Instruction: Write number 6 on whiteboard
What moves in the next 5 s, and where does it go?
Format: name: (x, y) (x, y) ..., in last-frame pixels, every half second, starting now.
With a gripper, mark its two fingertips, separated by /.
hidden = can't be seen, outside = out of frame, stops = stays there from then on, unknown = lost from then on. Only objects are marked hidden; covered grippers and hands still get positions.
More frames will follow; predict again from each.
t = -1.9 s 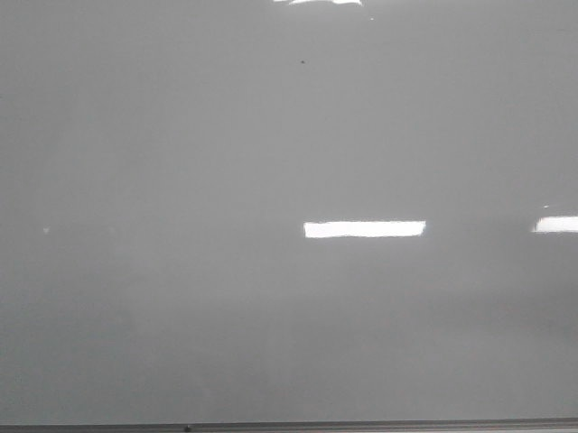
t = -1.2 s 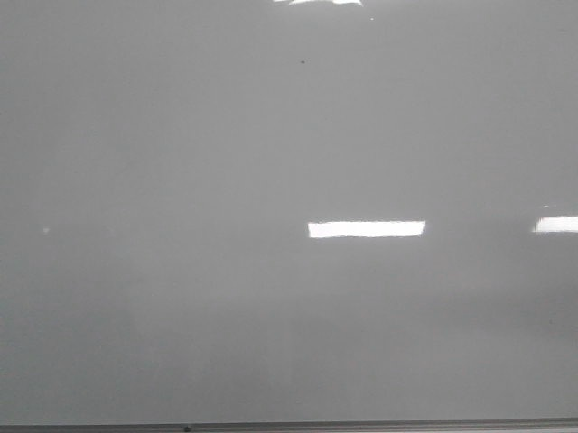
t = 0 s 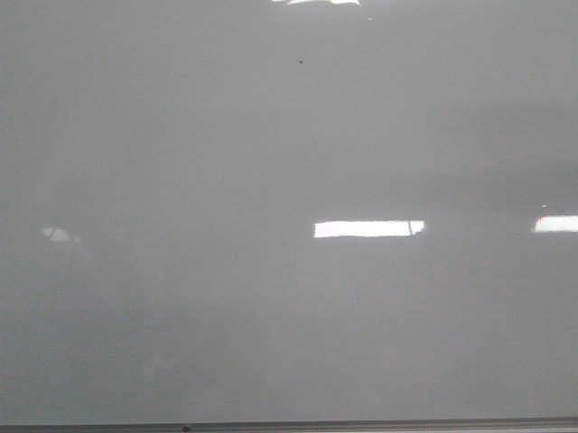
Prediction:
whiteboard marker with taped attachments: hidden hidden hidden hidden hidden hidden (10, 95) (112, 130) (128, 135) (132, 132) (136, 128)
left gripper: outside outside outside outside outside outside outside (80, 170)/(86, 143) (91, 177)/(97, 150) (101, 173)/(106, 146) (114, 169)/(118, 142)
right gripper: outside outside outside outside outside outside outside (492, 168)/(501, 95) (286, 147)/(283, 97) (234, 137)/(228, 96) (224, 129)/(217, 95)

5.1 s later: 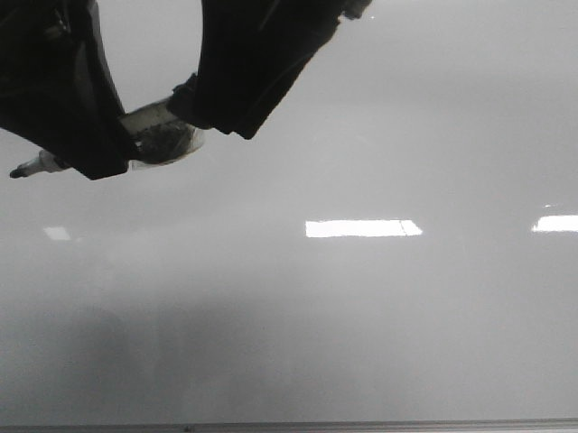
whiteboard marker with taped attachments: (136, 127) (146, 126) (465, 101) (519, 55) (477, 11) hidden (367, 92) (408, 92) (394, 65) (367, 57) (347, 92)
left gripper: (117, 169)/(120, 142) (126, 170)/(129, 142) (135, 189)/(137, 102) (139, 149)/(151, 133) (139, 149)/(151, 134) (140, 149)/(152, 134) (140, 147)/(152, 133) (140, 147)/(152, 133) (140, 147)/(152, 133) (144, 146)/(154, 113) (155, 142)/(161, 61)
right gripper: (222, 128)/(215, 95) (234, 127)/(225, 94) (542, 103)/(533, 77) outside (546, 32)/(538, 11) outside (411, 114)/(405, 92) (455, 121)/(448, 98) (437, 101)/(431, 77) (416, 97)/(411, 70) (429, 136)/(422, 98)

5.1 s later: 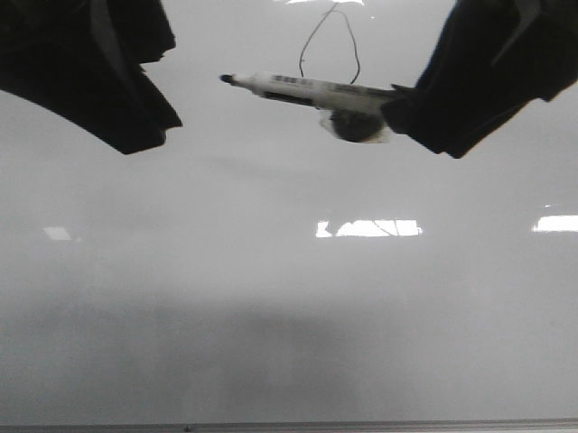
whiteboard marker with taped attachments: (343, 100) (298, 87) (253, 75) (253, 72) (230, 59) hidden hidden hidden hidden hidden hidden
left gripper: (157, 141)/(163, 50) (179, 117)/(186, 59) (201, 93)/(210, 69) (200, 96)/(209, 70) (179, 86)/(188, 61) outside outside outside outside outside outside
right gripper: (432, 144)/(424, 104) (399, 135)/(392, 94) (367, 125)/(359, 85) (366, 112)/(360, 72) (398, 75)/(403, 22) outside outside outside outside outside outside

